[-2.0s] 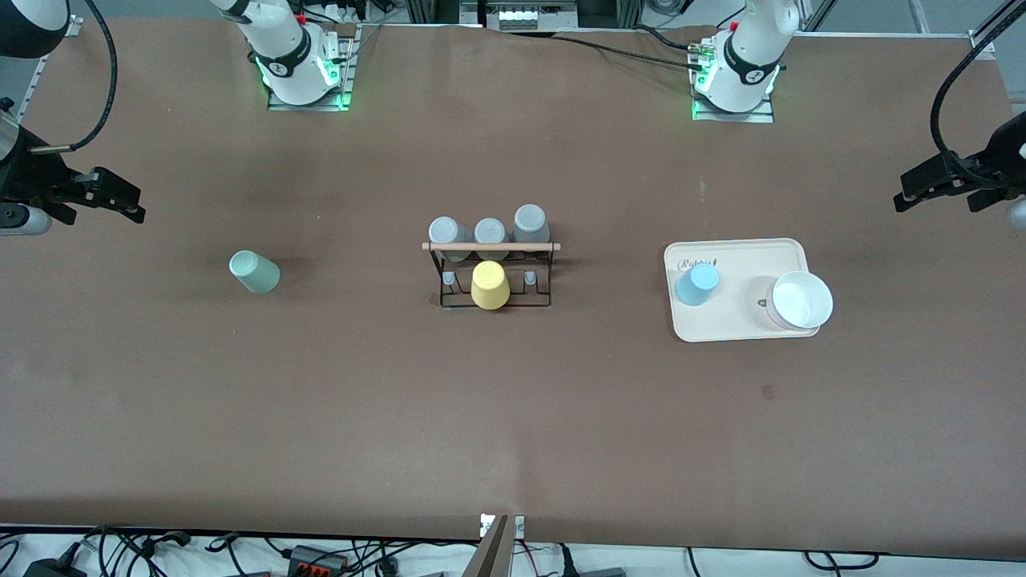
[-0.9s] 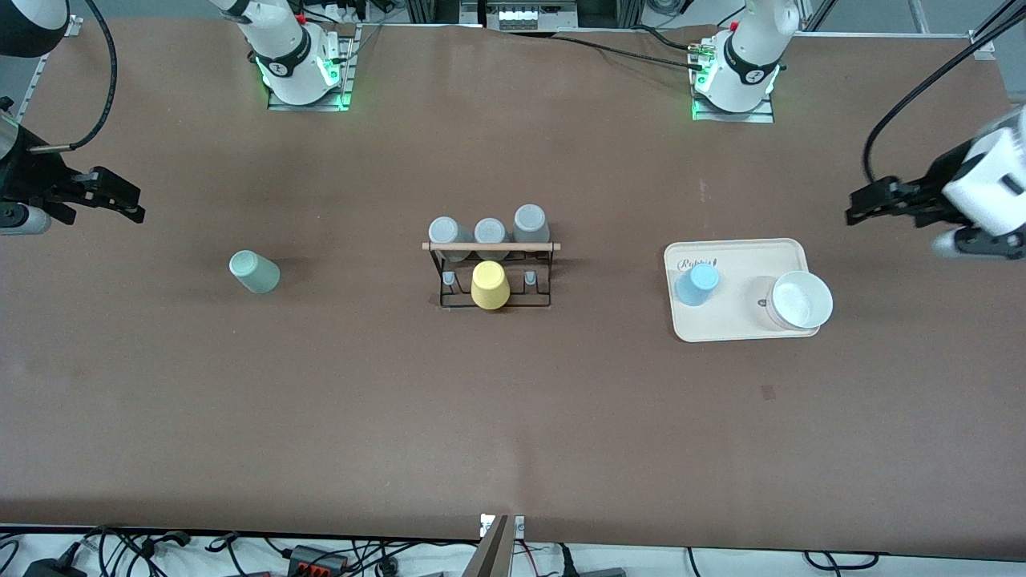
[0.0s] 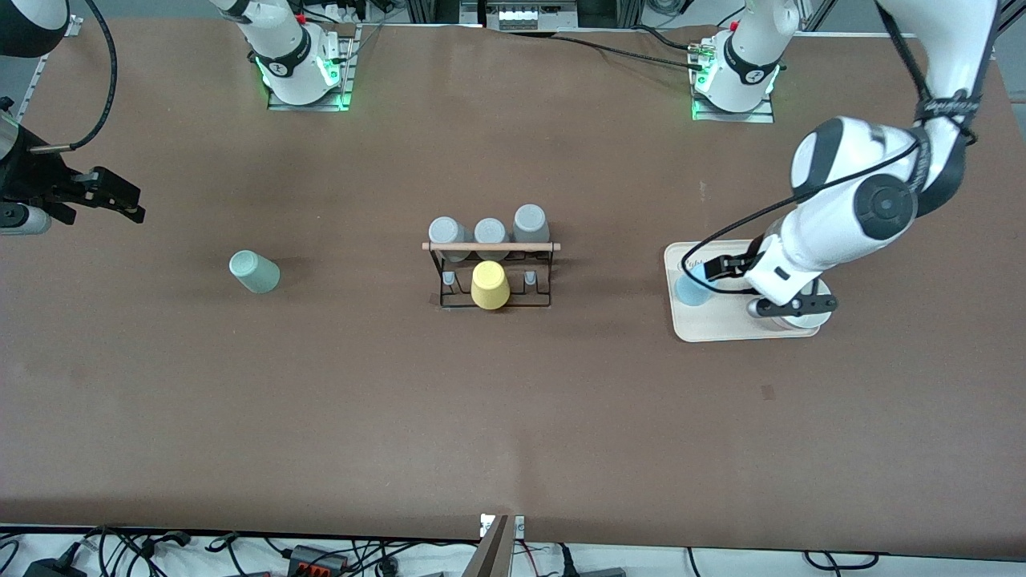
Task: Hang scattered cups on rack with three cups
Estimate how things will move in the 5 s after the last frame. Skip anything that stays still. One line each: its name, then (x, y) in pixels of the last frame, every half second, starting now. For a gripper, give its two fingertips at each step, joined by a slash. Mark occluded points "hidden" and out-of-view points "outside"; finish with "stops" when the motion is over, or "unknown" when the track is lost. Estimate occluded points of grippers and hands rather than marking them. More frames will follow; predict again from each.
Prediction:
light blue cup: (696, 284) (696, 284) (696, 284) (696, 284) (703, 290) (702, 301) (638, 287) (578, 282) (541, 277) (534, 278) (532, 281)
robot's left gripper: (711, 277)/(758, 274) (685, 285)/(728, 280) (682, 284)/(723, 280) (684, 285)/(721, 280) (691, 288)/(720, 284) (703, 303)/(735, 295) (628, 284)/(660, 272) (568, 282)/(598, 266) (528, 271)/(557, 255) (522, 273)/(549, 257) (519, 278)/(546, 262)

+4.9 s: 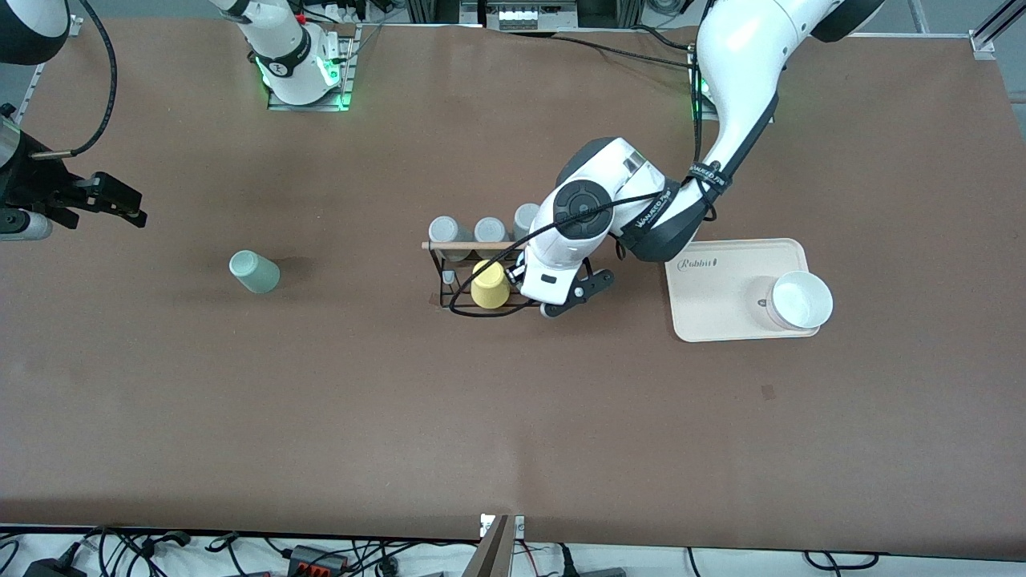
mint green cup: (255, 271) (255, 271) (255, 271) (255, 271) (255, 271) (255, 271) (255, 271) (255, 271) (255, 271) (251, 278) (307, 292)
robot's left gripper: (519, 277)/(546, 262) (517, 282)/(543, 267) (511, 287)/(550, 265) (579, 292)/(622, 265) (710, 293)/(761, 275) (811, 268)/(871, 263) (866, 229)/(931, 232) (880, 214)/(950, 217) (892, 214)/(961, 216) (882, 207)/(950, 210) (889, 199)/(959, 202)
robot's right gripper: (78, 222)/(140, 221) (81, 224)/(143, 223) (85, 227)/(147, 226) (86, 227)/(147, 226) (130, 252)/(185, 251) (175, 280)/(223, 279) (205, 278)/(249, 277) (225, 271)/(266, 270) (230, 267)/(267, 266) (222, 271)/(252, 270) (277, 284)/(312, 279)

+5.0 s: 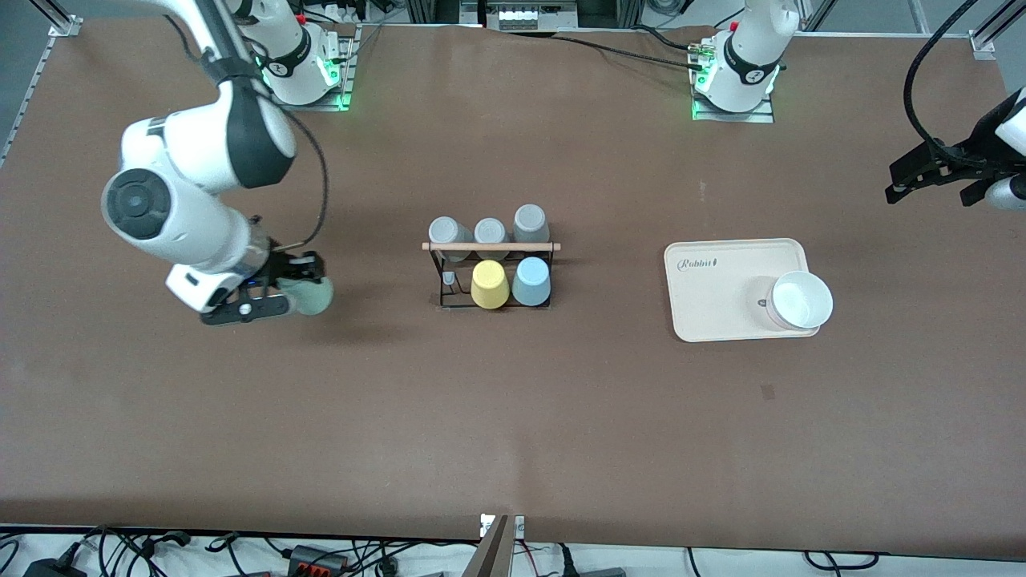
mint green cup: (308, 292) (399, 280) (432, 280) (447, 282) stops
robot's left gripper: (889, 199)/(959, 202) (902, 194)/(971, 198) (905, 187)/(974, 190) (907, 174)/(976, 177) (920, 166)/(992, 169) (919, 175)/(989, 176) stops
robot's right gripper: (279, 284)/(313, 279) (378, 267)/(413, 267) (422, 260)/(456, 263) (425, 268)/(458, 271) (428, 275)/(460, 279) (429, 277)/(462, 281) (419, 285)/(465, 293) (323, 291)/(375, 303) (171, 311)/(227, 321) (41, 290)/(104, 294) (45, 269)/(110, 271)

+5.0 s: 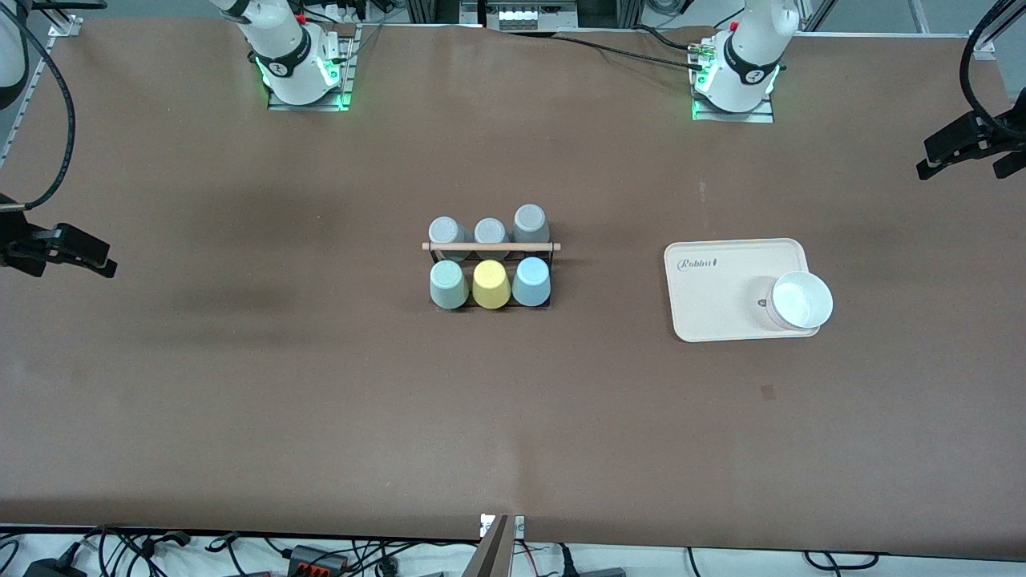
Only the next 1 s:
robot's right gripper: (45, 269)/(111, 270) (71, 232)/(133, 233) (73, 224)/(135, 225)

